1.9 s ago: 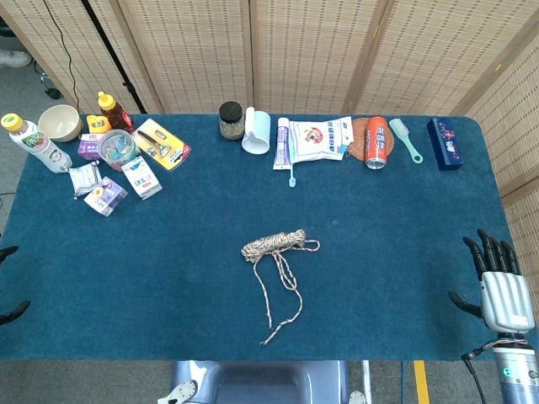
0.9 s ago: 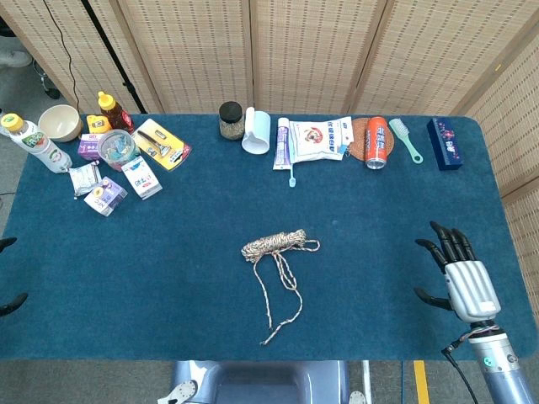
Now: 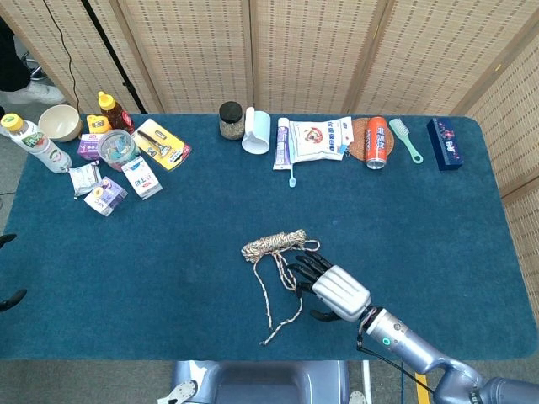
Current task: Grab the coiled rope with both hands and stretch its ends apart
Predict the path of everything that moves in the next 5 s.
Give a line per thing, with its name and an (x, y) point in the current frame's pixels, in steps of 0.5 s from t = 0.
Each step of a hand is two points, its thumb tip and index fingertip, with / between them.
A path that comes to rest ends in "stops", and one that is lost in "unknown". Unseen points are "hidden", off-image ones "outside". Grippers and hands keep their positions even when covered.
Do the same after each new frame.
left robot hand: (26, 290)/(16, 236) (23, 292)/(14, 236) (22, 293)/(12, 237) (24, 292)/(14, 237) (23, 292)/(13, 237) (23, 292)/(13, 236) (22, 291)/(12, 236) (21, 291)/(10, 236) (19, 293)/(8, 237) (23, 293)/(13, 237) (60, 294)/(70, 246)
right robot hand: (311, 312)/(298, 294) (298, 312)/(287, 299) (298, 312)/(287, 304) (300, 312)/(290, 305) (299, 311)/(292, 306) (300, 311)/(294, 306) (301, 311)/(296, 306) (301, 312)/(296, 306) (302, 312)/(296, 307) (302, 309)/(297, 304) (307, 306)/(302, 300)

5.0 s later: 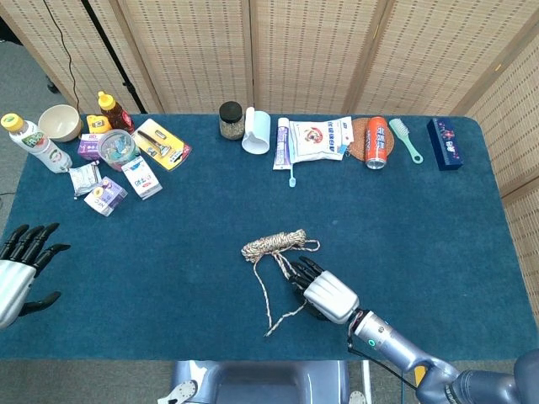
left robot hand: (60, 294)/(70, 246) (103, 288)/(119, 255) (139, 286)/(160, 264) (175, 288)/(195, 274) (209, 288)/(227, 279) (236, 285)/(253, 282) (252, 284)/(267, 283) (260, 283)/(272, 283) (264, 283)/(275, 282) stops
right robot hand: (307, 306)/(302, 300) (313, 300)/(308, 294) (322, 295)/(318, 290) (329, 293)/(325, 288) (333, 291)/(329, 286) (337, 289)/(333, 284) (340, 288)/(337, 283) stops

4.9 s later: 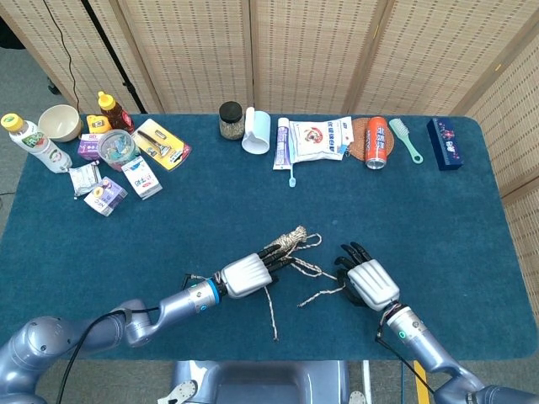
coiled beige rope: (287, 253) (287, 252) (286, 252) (285, 252) (283, 253) (278, 256) (277, 253) (275, 248) (273, 242) (272, 239) (267, 230)
left robot hand: (267, 282)/(275, 280) (268, 281)/(274, 279) (268, 280)/(273, 278) (261, 276)/(266, 274) (248, 270)/(254, 267) (215, 257)/(220, 254) (192, 244)/(198, 239) (170, 232)/(175, 227) (152, 222)/(157, 217) (132, 215)/(137, 210) (116, 211)/(120, 205)
right robot hand: (344, 288)/(341, 283) (344, 288)/(341, 283) (344, 288)/(341, 283) (345, 287)/(342, 282) (347, 285)/(343, 280) (351, 280)/(347, 275) (358, 274)/(355, 268) (367, 267)/(365, 261) (377, 264)/(374, 258) (387, 262)/(385, 256) (392, 260)/(390, 253)

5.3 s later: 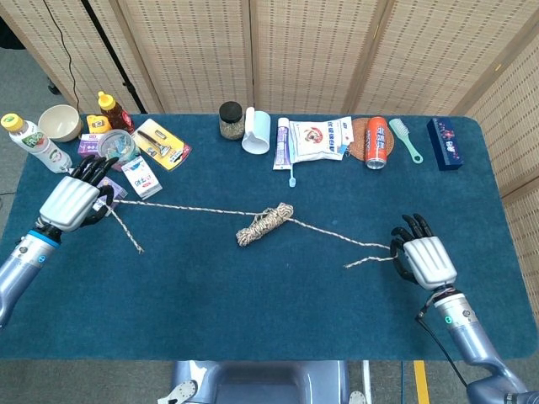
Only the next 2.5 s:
left robot hand: (106, 208)/(110, 202) (128, 212)/(133, 205) (170, 227)/(185, 210) (168, 235)/(190, 194) (109, 245)/(118, 198) (20, 288)/(12, 240)
right robot hand: (395, 258)/(393, 252) (372, 263)/(370, 256) (345, 268)/(334, 252) (360, 270)/(346, 222) (395, 267)/(390, 232) (440, 287)/(441, 256)

